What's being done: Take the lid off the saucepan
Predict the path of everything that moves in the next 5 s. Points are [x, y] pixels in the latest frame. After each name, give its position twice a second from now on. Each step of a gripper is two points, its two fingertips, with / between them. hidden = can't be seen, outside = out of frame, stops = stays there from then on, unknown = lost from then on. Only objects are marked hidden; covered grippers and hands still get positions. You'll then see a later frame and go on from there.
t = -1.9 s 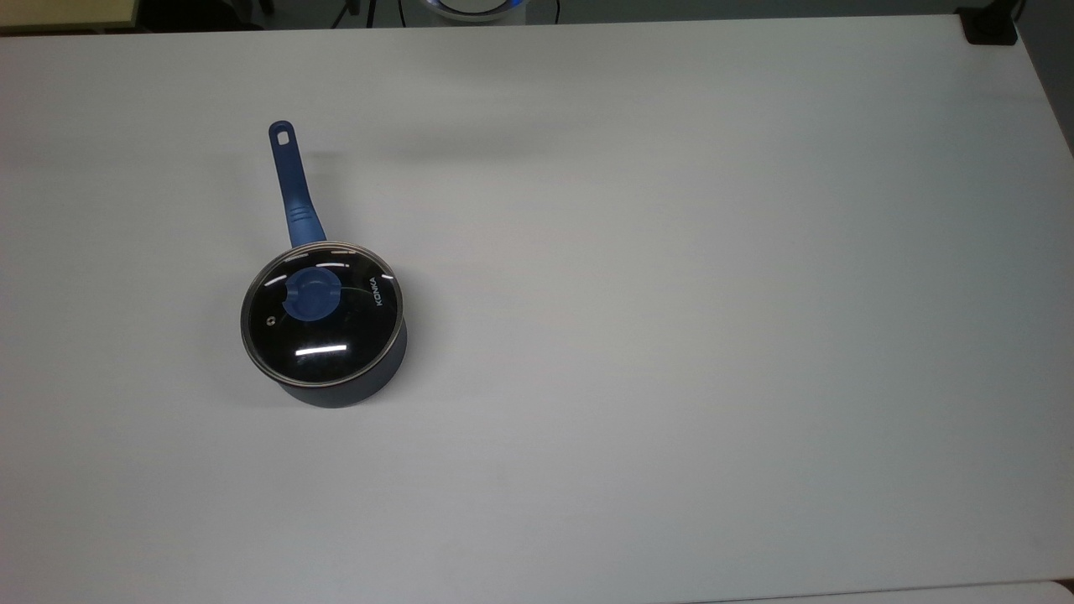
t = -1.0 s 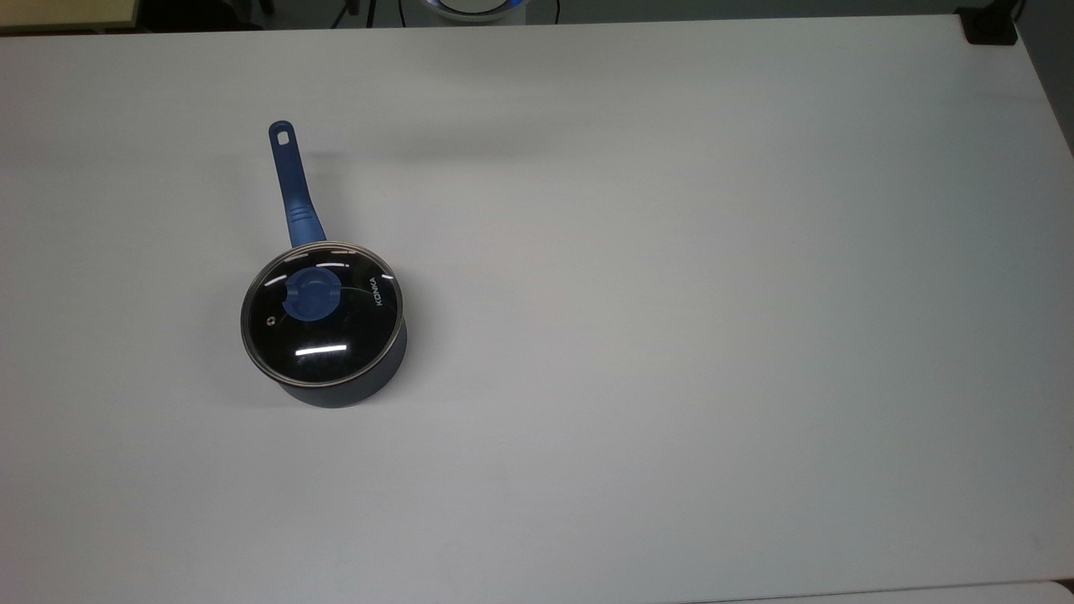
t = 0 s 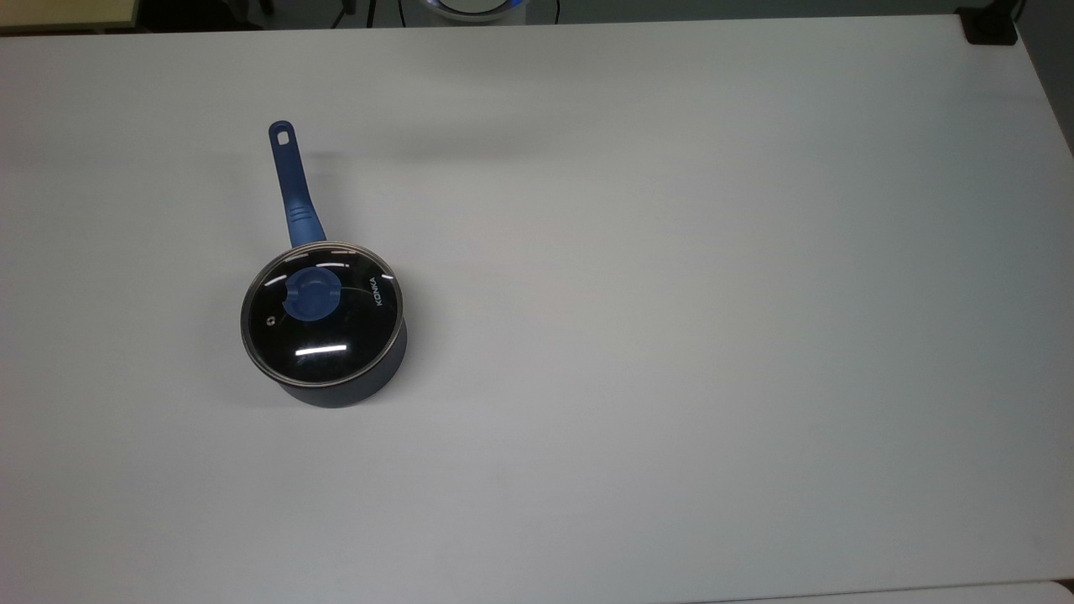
gripper: [249, 13]/[347, 9] [246, 18]/[345, 13] [235, 86]/[335, 84] [295, 185]/[390, 182] [286, 258]/[376, 258] [233, 273]/[325, 277] [254, 269]/[344, 278] [207, 239]/[300, 250] [211, 229]/[302, 231] [255, 271]/[340, 268] [276, 308]/[360, 303]

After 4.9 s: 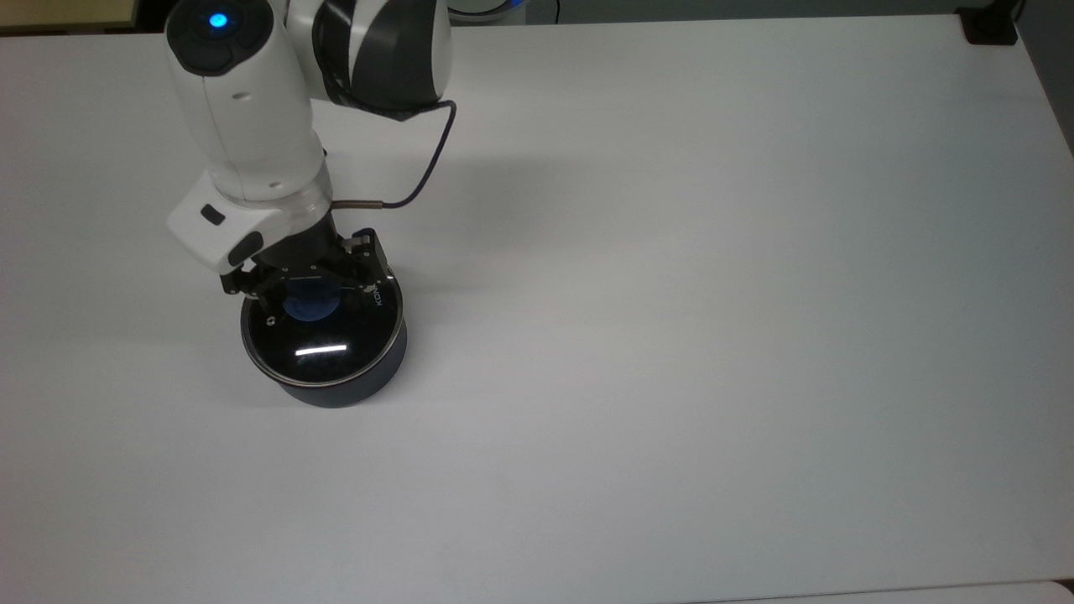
glass lid with blue knob: [320, 312] [325, 314] [326, 314] [320, 305] [315, 285] [352, 274] [427, 260] [492, 242] [537, 247] [541, 256] [540, 243]
gripper: [274, 303]/[358, 298] [289, 312]/[355, 308] [291, 312]/[346, 308] [281, 298]/[337, 294] [272, 280]/[329, 276] [320, 266]/[377, 259] [396, 258]/[451, 247] [468, 237]/[519, 223] [519, 245]/[565, 231] [527, 259]/[571, 247] [525, 249]/[568, 236]

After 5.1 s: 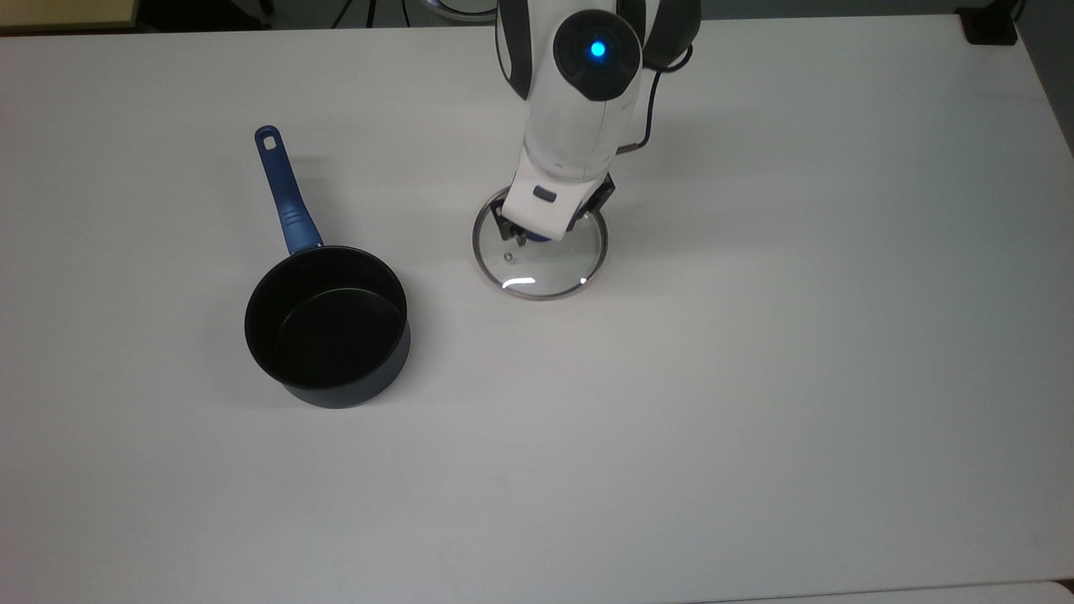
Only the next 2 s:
gripper: [525, 239]/[568, 226] [528, 221]/[570, 207] [516, 217]/[583, 198] [438, 95]/[525, 88] [357, 29]/[453, 31]

